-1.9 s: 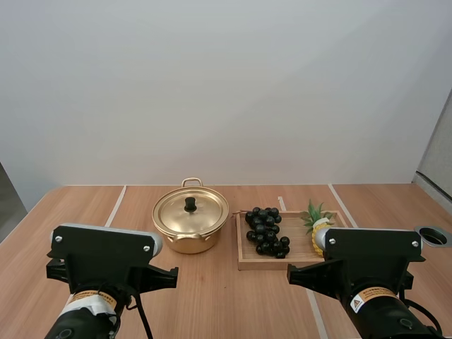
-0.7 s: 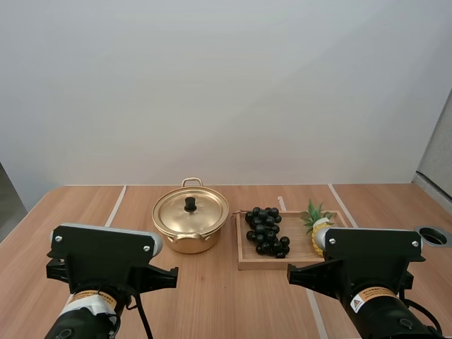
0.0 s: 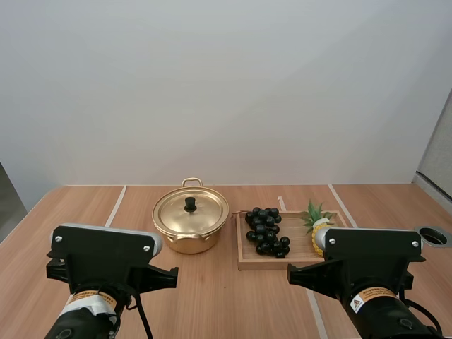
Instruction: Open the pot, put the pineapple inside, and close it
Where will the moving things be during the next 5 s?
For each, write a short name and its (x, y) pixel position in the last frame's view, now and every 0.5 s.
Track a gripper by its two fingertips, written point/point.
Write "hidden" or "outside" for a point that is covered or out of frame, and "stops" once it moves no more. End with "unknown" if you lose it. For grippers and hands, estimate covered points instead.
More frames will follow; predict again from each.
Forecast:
robot's left gripper: (131, 242)/(131, 242) (131, 242)/(131, 242) (131, 242)/(131, 242) (131, 242)/(131, 242) (131, 242)/(131, 242) (131, 242)/(131, 242) (131, 242)/(131, 242) (120, 246)/(120, 246) (107, 249)/(107, 249) (95, 239)/(95, 239) (106, 224)/(106, 224)
robot's right gripper: (330, 252)/(330, 252) (330, 252)/(330, 252) (330, 252)/(330, 252) (330, 252)/(330, 252) (330, 252)/(330, 252) (329, 252)/(329, 252) (329, 252)/(330, 253) (308, 251)/(351, 256) stops

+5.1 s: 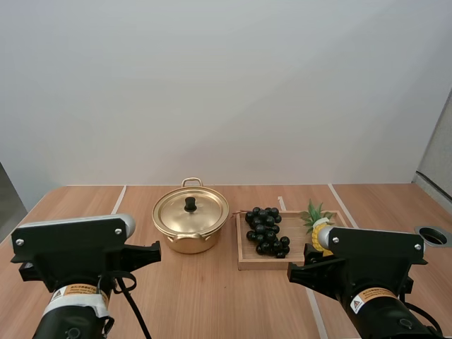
robot's left gripper: (105, 225)/(105, 225) (80, 219)/(126, 214) (80, 226)/(129, 221) (80, 226)/(130, 221) (58, 172)/(117, 169) outside/(46, 48) (85, 107)/(141, 117) (137, 136)/(177, 146) (139, 136)/(177, 148) (145, 152)/(178, 163) (144, 138)/(176, 151)
robot's right gripper: (309, 251)/(352, 256) (309, 251)/(352, 256) (309, 251)/(352, 256) (309, 251)/(352, 256) (324, 236)/(369, 226) (379, 169)/(444, 169) (355, 171)/(414, 174) (338, 212)/(390, 208) (355, 206)/(408, 200) (335, 212)/(377, 204) (328, 196)/(367, 188)

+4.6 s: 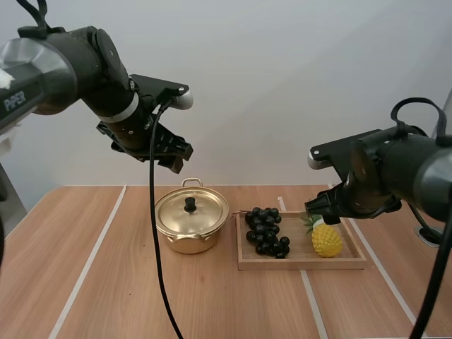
robot's left gripper: (146, 156)/(179, 167) (143, 133)/(176, 146) (142, 130)/(175, 143) (144, 130)/(176, 143) (165, 190)/(191, 202) (185, 180)/(210, 188) (183, 178)/(208, 187) (179, 193)/(202, 203) (178, 197)/(200, 208) (189, 200)/(197, 204) (189, 149)/(197, 154)
robot's right gripper: (332, 214)/(372, 206) (328, 195)/(367, 187) (327, 192)/(366, 184) (325, 189)/(364, 181) stops

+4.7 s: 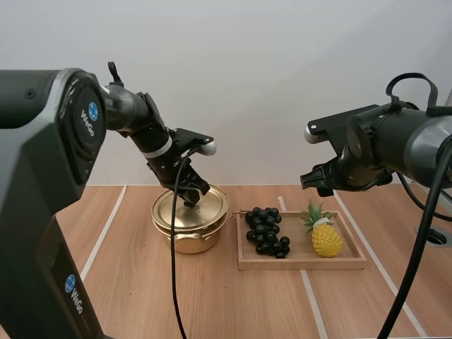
toy pineapple: (323, 232) (323, 232) (323, 232) (323, 232) (323, 232) (323, 232) (323, 232) (323, 232) (323, 232) (327, 231) (335, 212)
robot's left gripper: (189, 198)/(197, 202) (184, 90)/(194, 96) outside outside stops
robot's right gripper: (325, 187)/(363, 180) (324, 187)/(363, 179) (324, 187)/(363, 179) (324, 186)/(363, 178) (323, 175)/(362, 170) (333, 191)/(374, 191) (320, 230)/(356, 228) (314, 226)/(349, 224) (309, 237)/(343, 235) (310, 241)/(343, 238) (322, 233)/(353, 229)

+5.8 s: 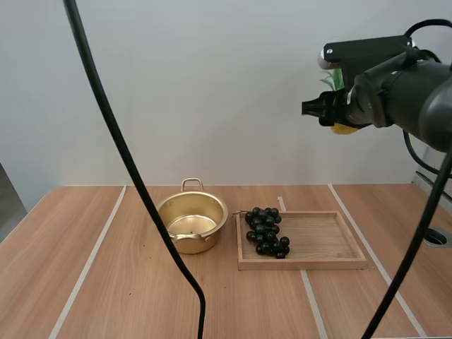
toy pineapple: (342, 103) (331, 70) (268, 97) (192, 148) (189, 188) (191, 206) (196, 211) (195, 212) (195, 213) (195, 216) (196, 219)
robot's right gripper: (328, 110)/(364, 109) (325, 80)/(363, 81) (249, 97)/(281, 91) (184, 161)/(210, 148) (185, 198)/(206, 183) (186, 219)/(205, 200) (195, 222)/(211, 202) (194, 223)/(209, 202) (192, 226)/(208, 204) (193, 233)/(210, 212) (194, 233)/(211, 212)

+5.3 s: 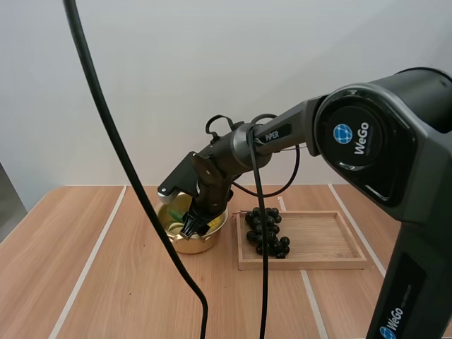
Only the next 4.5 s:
gold pot lid with black knob: hidden hidden hidden hidden hidden (183, 16) (186, 125) (187, 155) (189, 167) (187, 189)
robot's left gripper: outside outside outside outside outside outside/(189, 2) (185, 111)/(194, 117) (186, 143)/(194, 147) (187, 157)/(195, 161) (186, 177)/(194, 182)
robot's right gripper: (195, 234)/(213, 210) (187, 205)/(207, 181) (220, 113)/(253, 97) outside outside outside outside outside stops

